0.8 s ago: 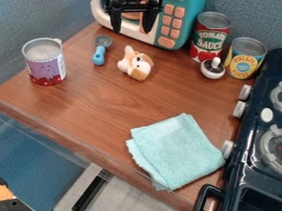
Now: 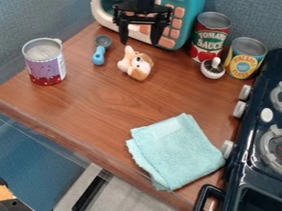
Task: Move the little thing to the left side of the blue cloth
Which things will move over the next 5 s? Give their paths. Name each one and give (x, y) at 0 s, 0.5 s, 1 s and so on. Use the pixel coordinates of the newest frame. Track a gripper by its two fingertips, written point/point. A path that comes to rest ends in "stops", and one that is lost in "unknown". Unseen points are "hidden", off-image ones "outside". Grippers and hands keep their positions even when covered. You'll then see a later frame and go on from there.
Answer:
white toy mushroom: (213, 69) (213, 69) (213, 69) (213, 69) (213, 69) (212, 68) (208, 64) (204, 61) (168, 56) (135, 74) (118, 107)
black robot gripper: (124, 44)/(155, 44) (154, 44)/(186, 47) (175, 49)/(208, 52) (184, 58)/(215, 63) (194, 63)/(224, 69) (196, 66)/(220, 69) (196, 64)/(215, 66) (196, 61)/(210, 63) (161, 58)/(174, 59) (128, 78)/(142, 78) (111, 111)/(125, 110)

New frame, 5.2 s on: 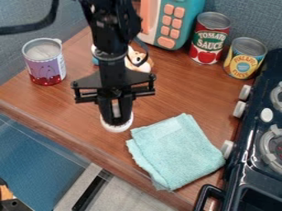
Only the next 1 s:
white toy mushroom: (117, 119) (113, 127) (109, 130)
black robot gripper: (110, 124)/(124, 122) (105, 131)/(121, 130) (95, 130)/(124, 130)

